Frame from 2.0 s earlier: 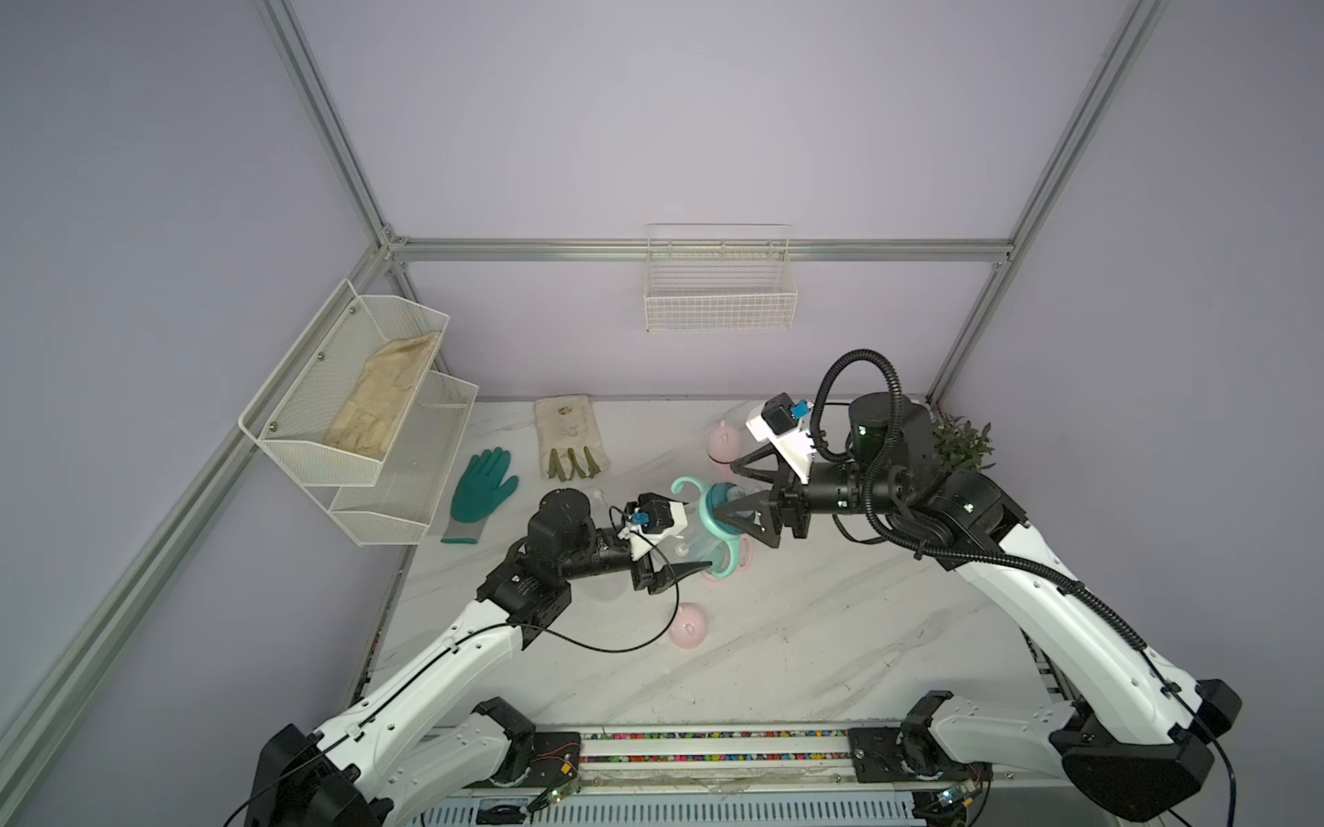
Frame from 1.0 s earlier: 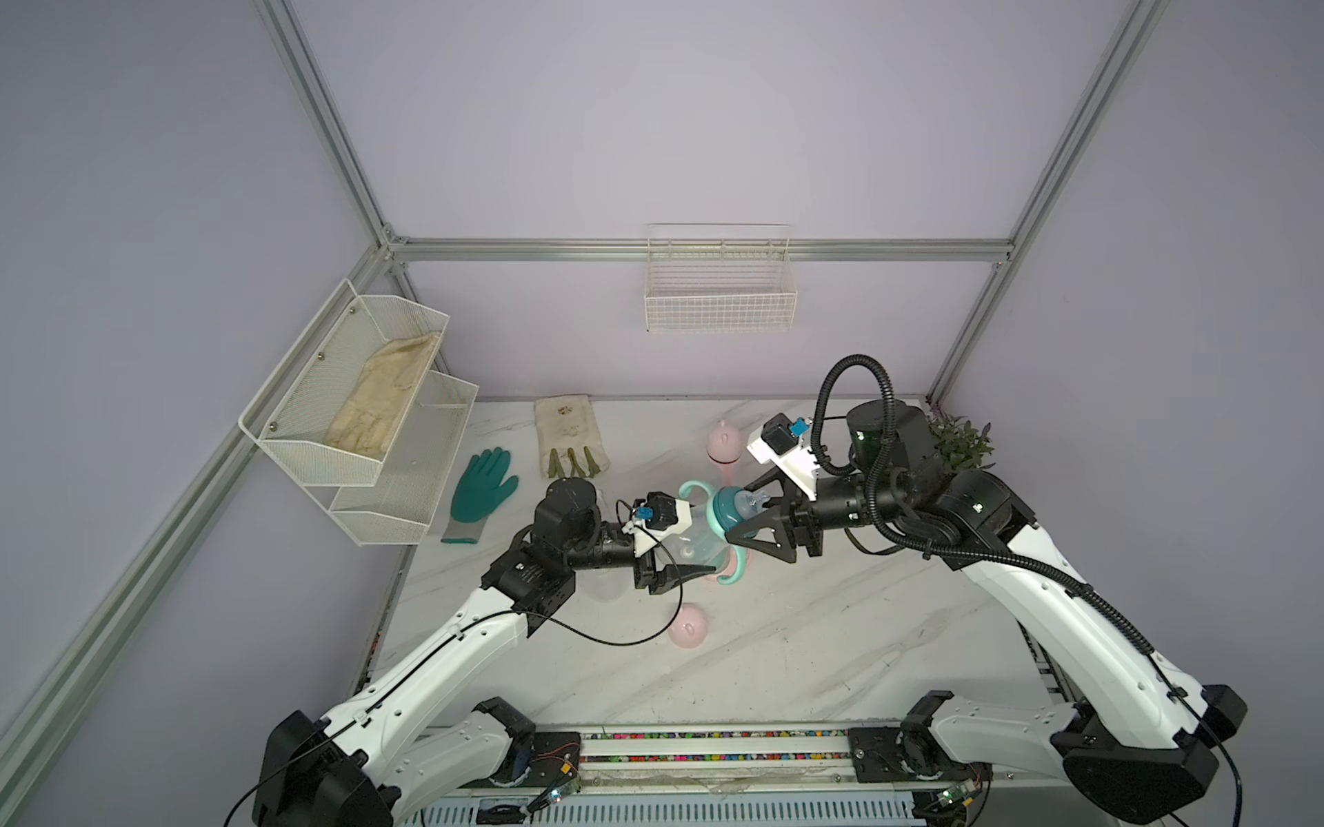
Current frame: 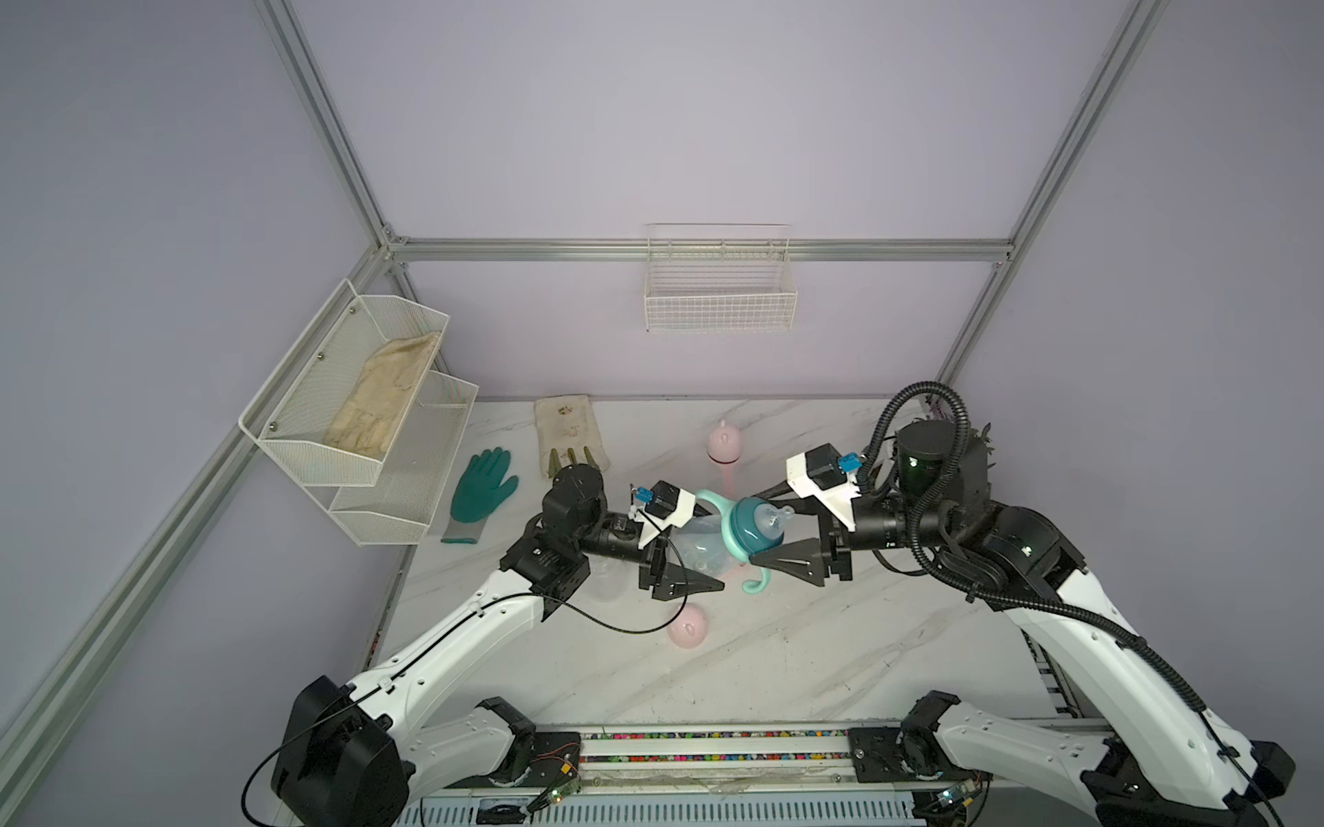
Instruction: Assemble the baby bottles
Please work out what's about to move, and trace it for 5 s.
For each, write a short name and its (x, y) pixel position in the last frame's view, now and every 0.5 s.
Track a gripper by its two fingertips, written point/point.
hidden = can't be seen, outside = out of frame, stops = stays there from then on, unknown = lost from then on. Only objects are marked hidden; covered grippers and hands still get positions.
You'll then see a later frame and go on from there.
clear baby bottle with mint handles: (714, 542) (714, 542) (684, 496) (665, 479) (659, 475) (656, 475) (657, 479) (656, 479) (649, 476) (653, 480) (690, 507)
teal nipple collar: (759, 525) (765, 529) (711, 459) (691, 446) (686, 442) (684, 444) (686, 450) (686, 452) (680, 449) (682, 450) (719, 475)
robot's left gripper: (728, 529)/(722, 580) (731, 538)/(718, 585) (671, 480)/(700, 517) (657, 472)/(690, 507) (641, 454)/(677, 485) (636, 462)/(669, 495) (640, 463)/(672, 497) (636, 464)/(667, 498) (619, 454)/(647, 485) (623, 460)/(656, 490) (684, 489)/(706, 532)
robot's right gripper: (750, 558)/(750, 508) (752, 562)/(749, 507) (690, 477)/(705, 454) (688, 474)/(706, 452) (710, 463)/(737, 437) (677, 451)/(708, 438) (673, 459)/(701, 449) (671, 460)/(695, 452) (673, 456)/(696, 455) (667, 459)/(692, 454) (720, 500)/(734, 461)

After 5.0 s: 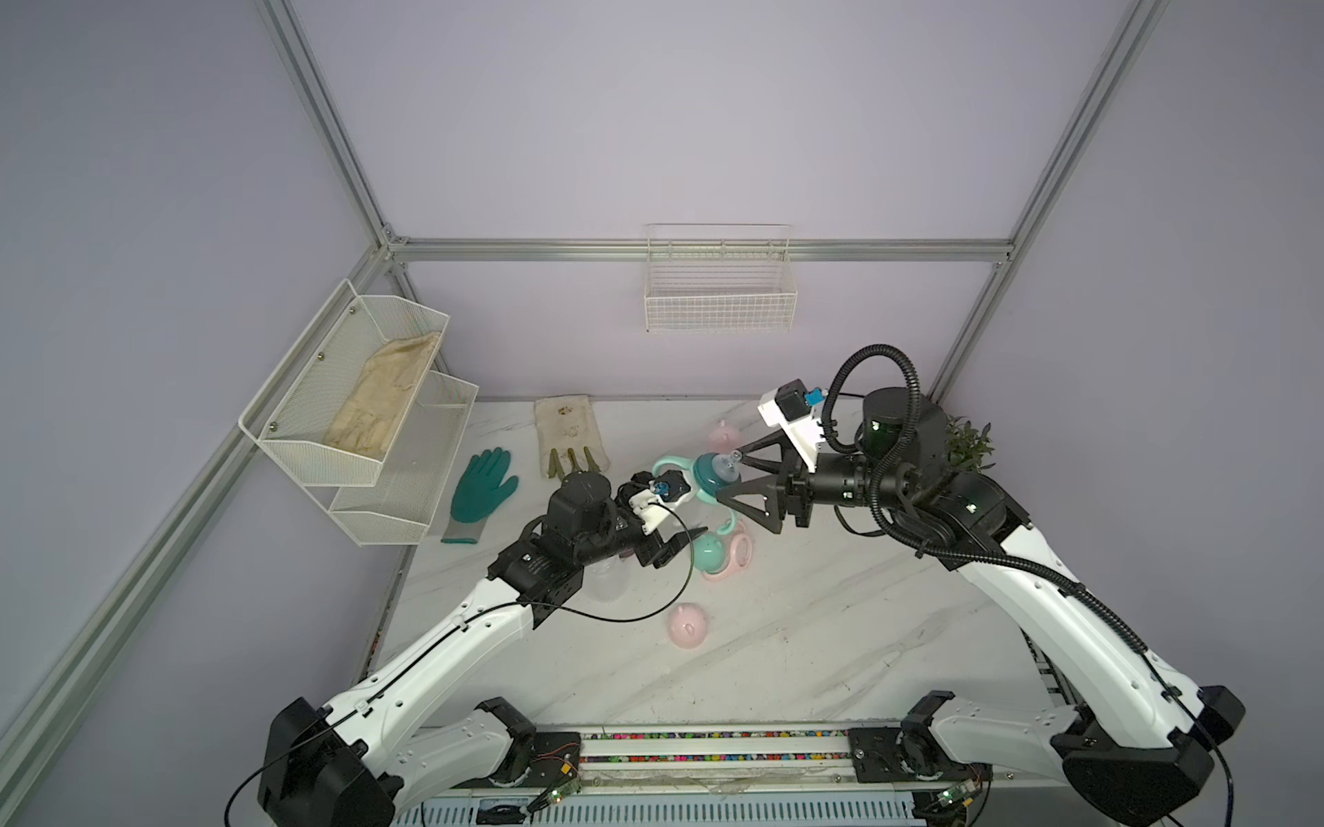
clear baby bottle with mint handles: (689, 504) (703, 541) (703, 545) (703, 544) (703, 542) (728, 524) (754, 506) (778, 494) (784, 517) stops
teal nipple collar: (718, 471) (730, 514) (728, 517) (727, 515) (726, 513) hidden hidden hidden hidden hidden (790, 507)
robot's left gripper: (681, 485)/(704, 528) (702, 528)/(713, 575) (702, 533)/(712, 580) (702, 532)/(711, 579) (700, 525)/(711, 572) (689, 486)/(714, 543) (661, 477)/(698, 527) (620, 454)/(670, 492) stops
robot's right gripper: (717, 495)/(732, 458) (722, 534)/(730, 493) (720, 538)/(726, 503) (720, 538)/(726, 503) (715, 530)/(723, 496) (713, 516)/(727, 486) (728, 484)/(756, 463) (758, 482)/(790, 469) (766, 507)/(798, 496) (766, 507)/(797, 496) (767, 495)/(809, 482)

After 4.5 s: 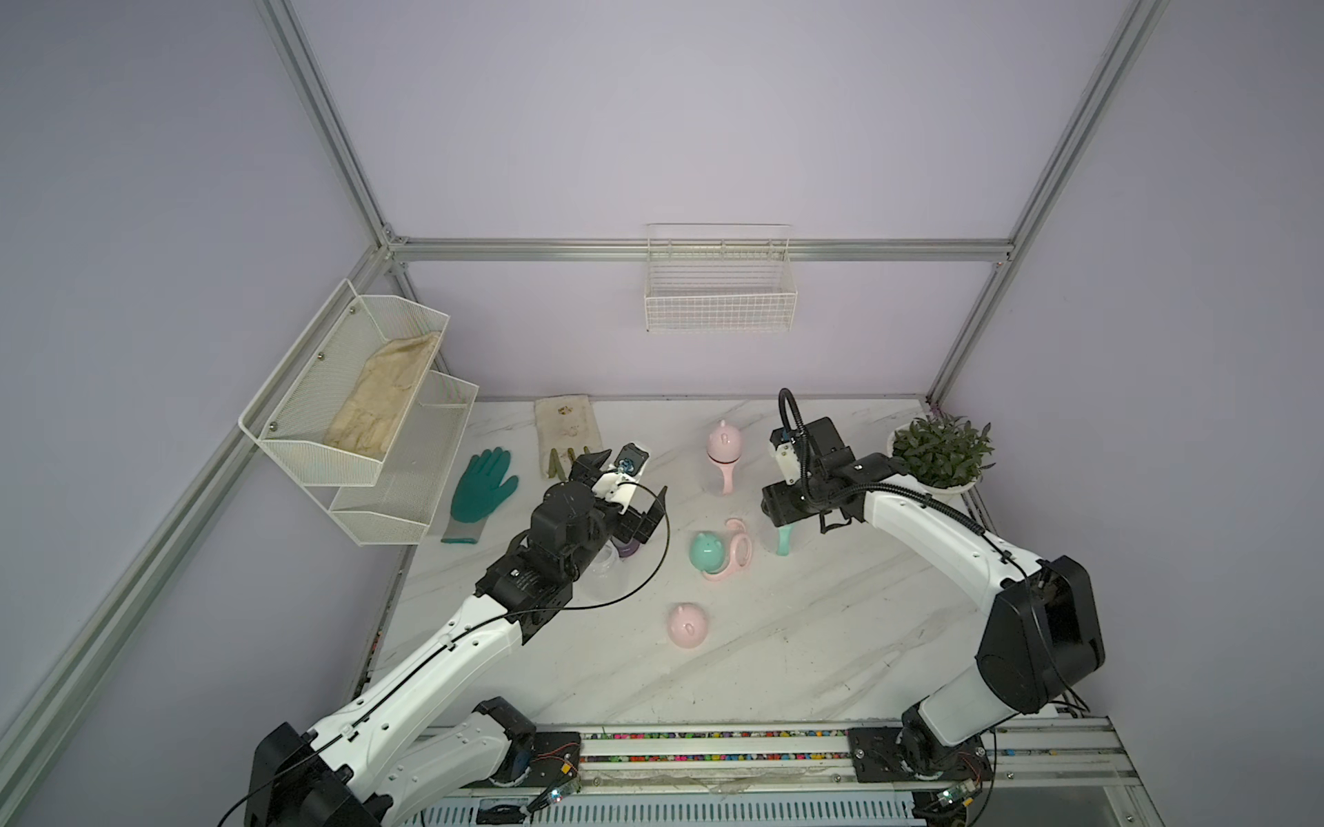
mint dome cap: (708, 552) (708, 552) (708, 552) (708, 552) (708, 552) (708, 550) (736, 486) (774, 466) (790, 483) (790, 495) (790, 497)
robot's left gripper: (612, 453)/(664, 488) (615, 458)/(664, 493) (595, 458)/(647, 485) (574, 453)/(630, 475) (573, 453)/(629, 474) (573, 453)/(629, 474) (574, 453)/(629, 474) (577, 453)/(632, 476) (583, 455)/(637, 479) stops
robot's right gripper: (766, 507)/(797, 496) (767, 495)/(809, 482) (714, 500)/(745, 480) (691, 550)/(720, 529) (690, 557)/(718, 538) (686, 554)/(709, 538) (698, 480)/(726, 464) (768, 463)/(800, 453) (782, 484)/(814, 474) stops

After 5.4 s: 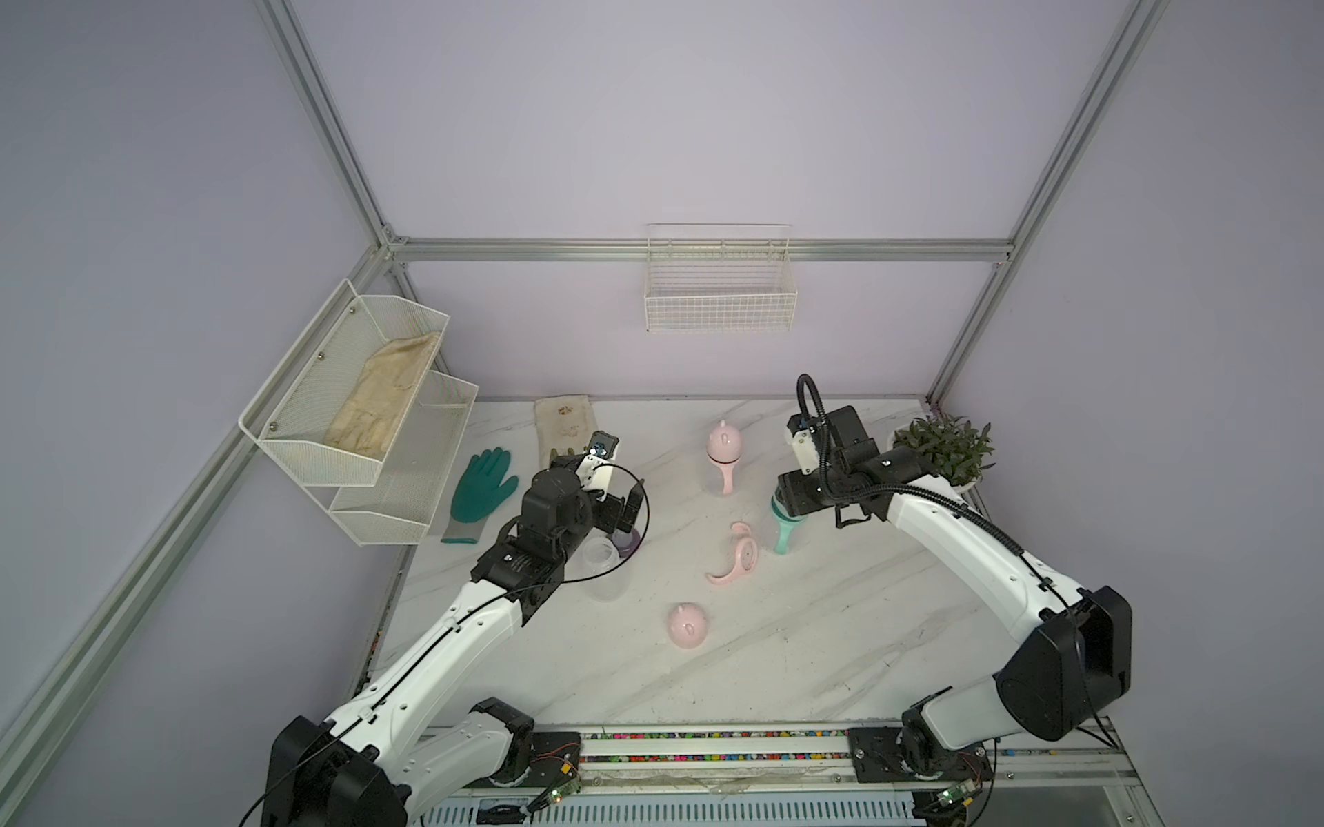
robot's right gripper: (780, 494)/(811, 486) (781, 494)/(815, 485) (779, 494)/(814, 485) (772, 481)/(810, 470) (779, 482)/(812, 473) (782, 470)/(818, 461) (773, 474)/(818, 467) (775, 470)/(817, 470) (773, 473)/(807, 475) (778, 473)/(808, 473) (789, 469)/(818, 465)

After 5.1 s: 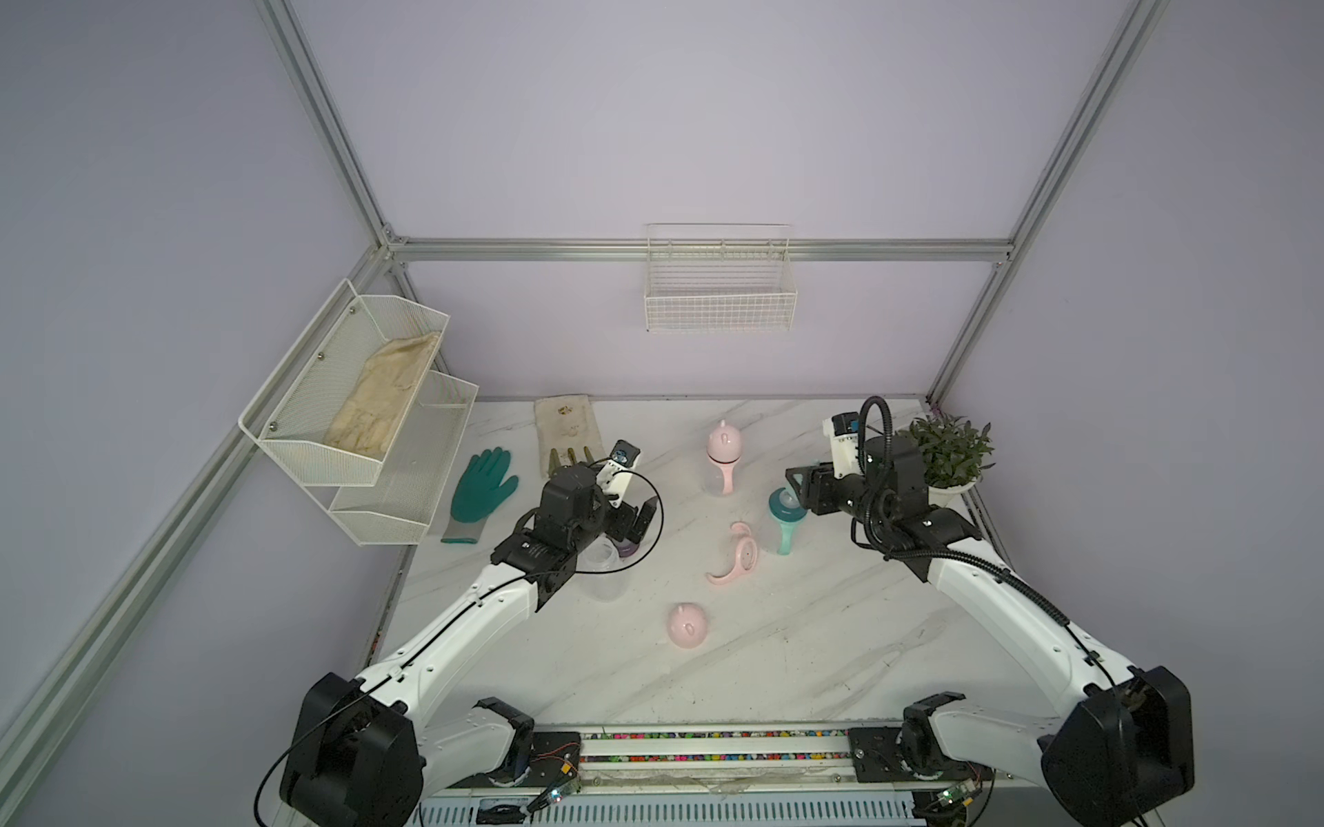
robot's left gripper: (609, 470)/(656, 499) (609, 470)/(656, 499) (610, 470)/(656, 500) (610, 470)/(656, 500) (610, 470)/(656, 499) (610, 469)/(656, 499) (610, 469)/(656, 499) (609, 469)/(655, 498) (609, 469)/(655, 498) (654, 449)/(699, 480) (711, 435)/(747, 462)
robot's right gripper: (789, 472)/(818, 468) (786, 469)/(814, 462) (774, 483)/(802, 474) (772, 486)/(801, 476) (772, 486)/(803, 475) (774, 488)/(805, 477) (774, 487)/(805, 475) (770, 492)/(802, 479) (766, 495)/(805, 480) (778, 442)/(816, 438) (795, 474)/(820, 473)

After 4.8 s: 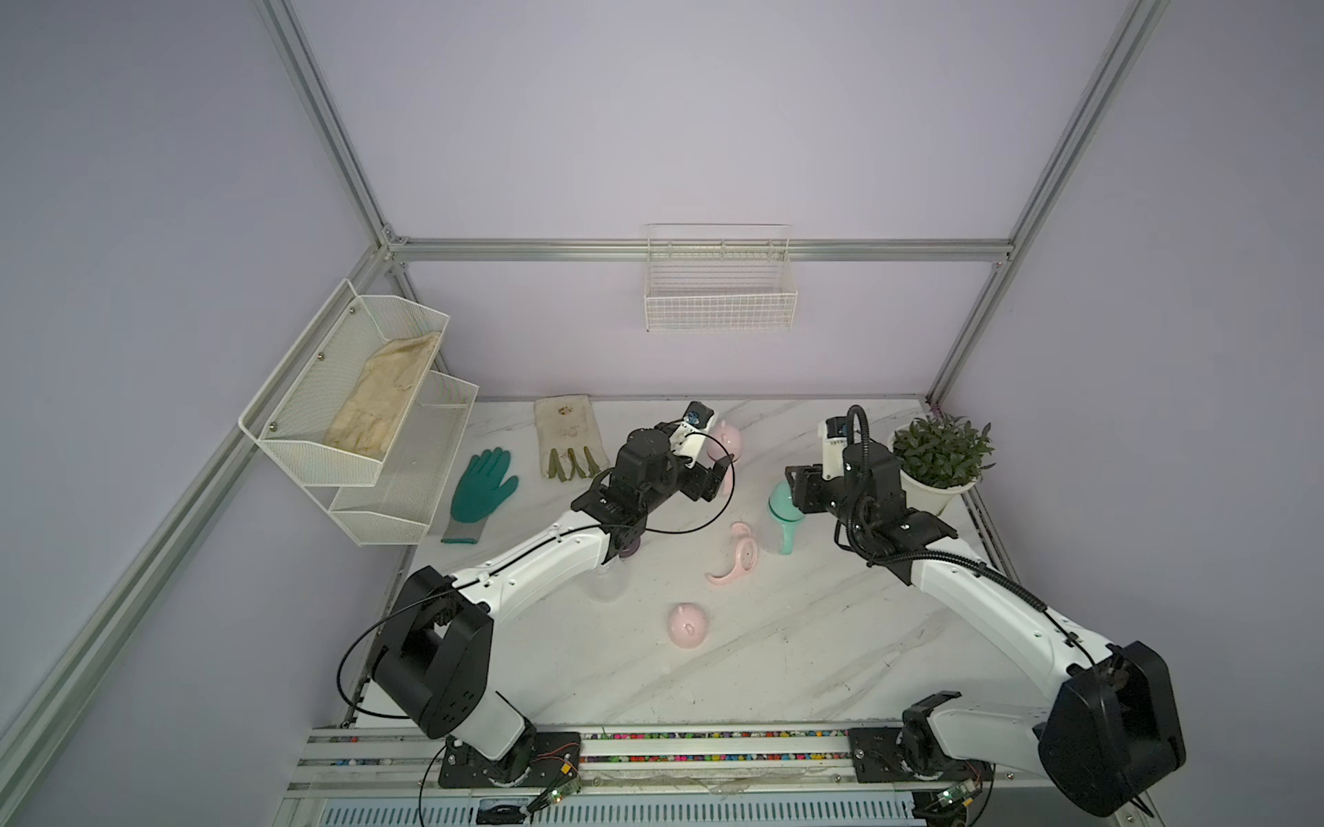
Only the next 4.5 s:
robot's left gripper: (692, 429)/(732, 457) (734, 445)/(769, 475) (758, 454)/(788, 480) (768, 457)/(793, 478) (754, 478)/(776, 496) (736, 489)/(764, 512) (712, 456)/(753, 489) (636, 442)/(687, 469) (510, 442)/(567, 442) (508, 447)/(561, 447)
robot's right gripper: (788, 469)/(815, 468) (794, 475)/(814, 474) (795, 474)/(808, 474) (792, 475)/(803, 476) (786, 480)/(797, 482) (783, 466)/(797, 470) (795, 463)/(822, 469) (777, 435)/(814, 435) (637, 526)/(668, 498) (586, 553)/(615, 515)

